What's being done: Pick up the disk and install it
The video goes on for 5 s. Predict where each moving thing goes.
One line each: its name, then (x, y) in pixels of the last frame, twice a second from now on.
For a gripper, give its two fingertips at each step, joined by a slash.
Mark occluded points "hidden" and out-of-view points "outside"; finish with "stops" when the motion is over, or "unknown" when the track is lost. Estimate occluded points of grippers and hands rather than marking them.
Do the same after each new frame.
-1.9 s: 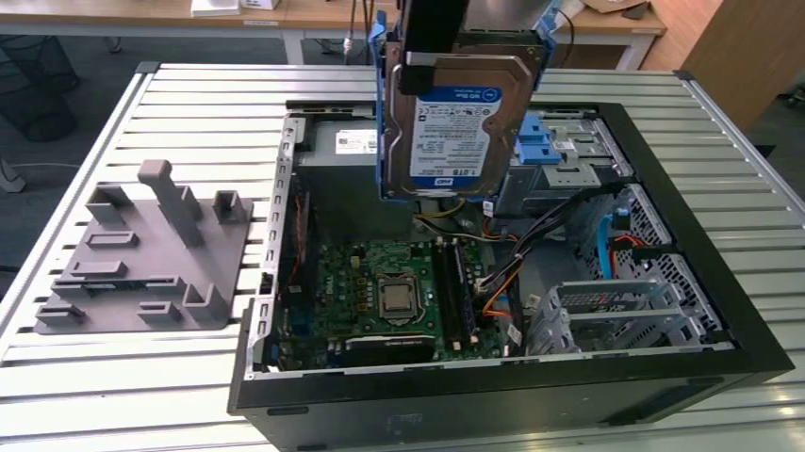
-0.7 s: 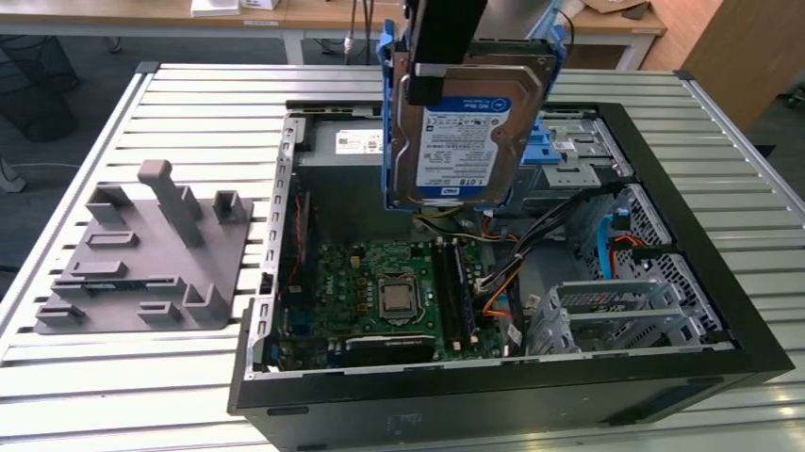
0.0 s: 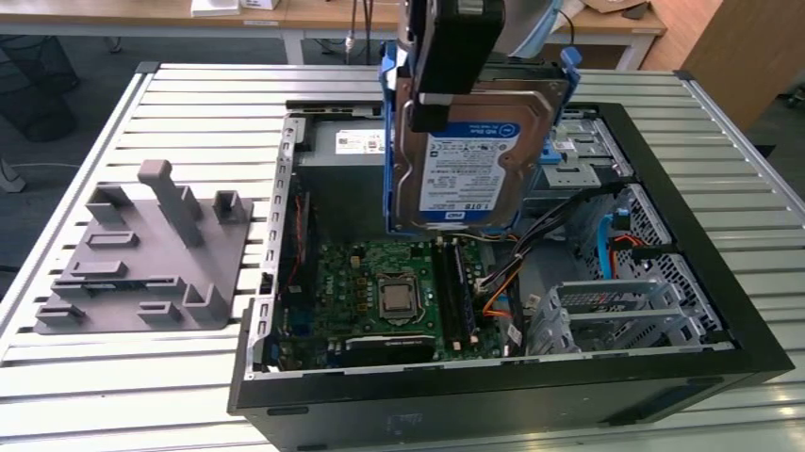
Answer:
hard drive in blue caddy: (473, 149) (484, 154) (494, 160) (503, 168) (512, 176) (526, 179) (532, 180) (533, 181) (546, 188) (558, 194) (570, 199)
gripper: (422, 101)/(425, 127) (430, 106)/(434, 132) (444, 108)/(448, 134) (449, 118)/(454, 145) (460, 126)/(466, 155) (478, 130)/(486, 159) (479, 130)/(487, 159) (480, 132)/(487, 161) (484, 142)/(492, 173) (505, 147)/(514, 178) (522, 149)/(532, 180)

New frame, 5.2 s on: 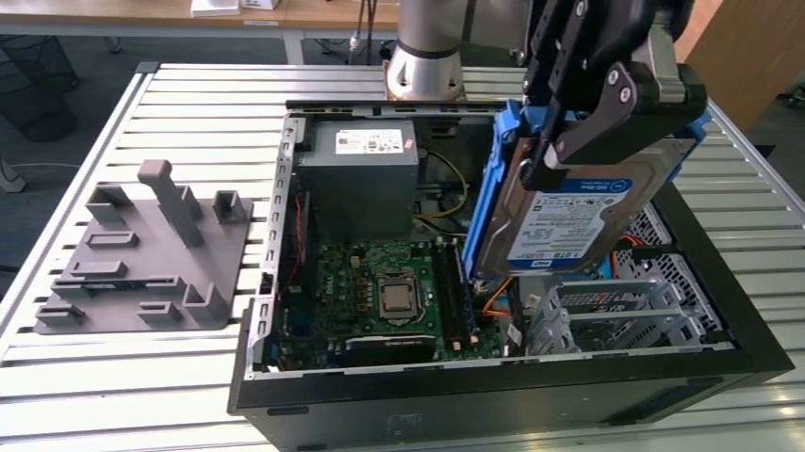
hard drive in blue caddy: (574, 201) (579, 206) (584, 208) (600, 211) (614, 219) (629, 224) (643, 227) (649, 229) (655, 230) (661, 231) (667, 232)
gripper: (525, 152)/(535, 183) (535, 160)/(546, 191) (536, 160)/(548, 192) (553, 163)/(566, 194) (571, 170)/(584, 202) (583, 179)/(598, 211) (602, 182)/(617, 214) (605, 183)/(620, 215) (615, 186)/(631, 217) (625, 188)/(641, 220) (630, 190)/(647, 221)

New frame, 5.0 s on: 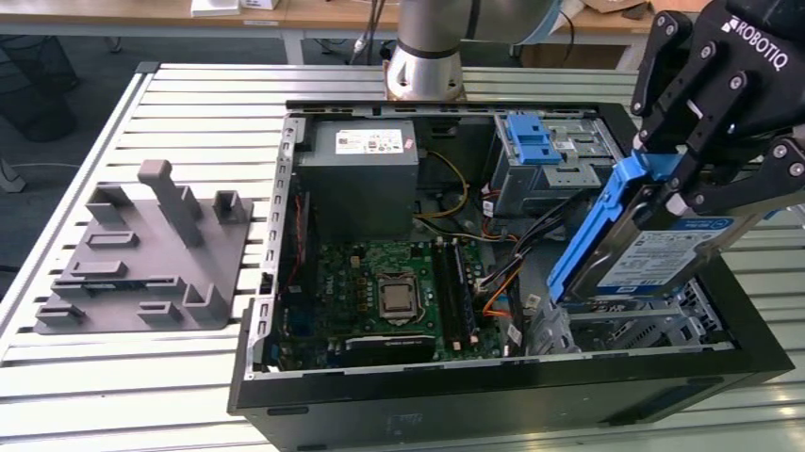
gripper: (630, 190)/(647, 221) (631, 191)/(648, 223) (640, 195)/(657, 226) (644, 197)/(661, 228) (646, 199)/(662, 230) (646, 201)/(663, 232) (644, 199)/(660, 229) (642, 200)/(658, 230) (640, 203)/(655, 232) (638, 205)/(653, 235) (636, 208)/(651, 238)

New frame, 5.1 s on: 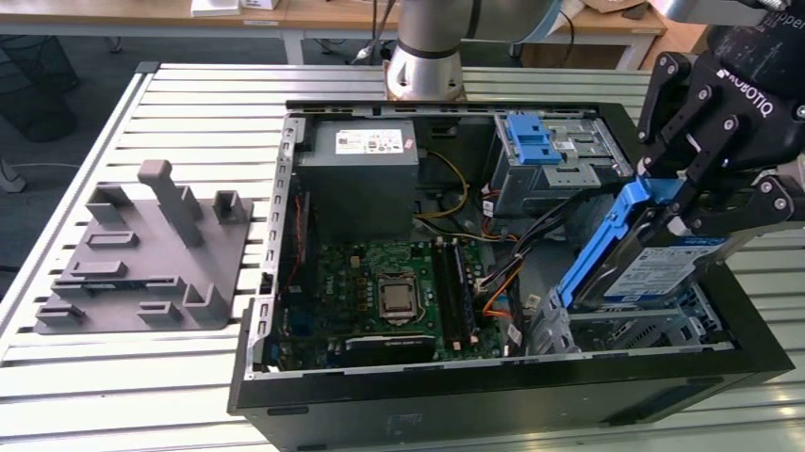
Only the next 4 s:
hard drive in blue caddy: (667, 249) (667, 249) (650, 269) (607, 319) (599, 329) stops
gripper: (635, 209)/(651, 238) (635, 209)/(650, 239) (634, 207)/(652, 241) (631, 203)/(654, 247) (626, 212)/(647, 254) (625, 232)/(634, 250) (627, 243)/(628, 244) stops

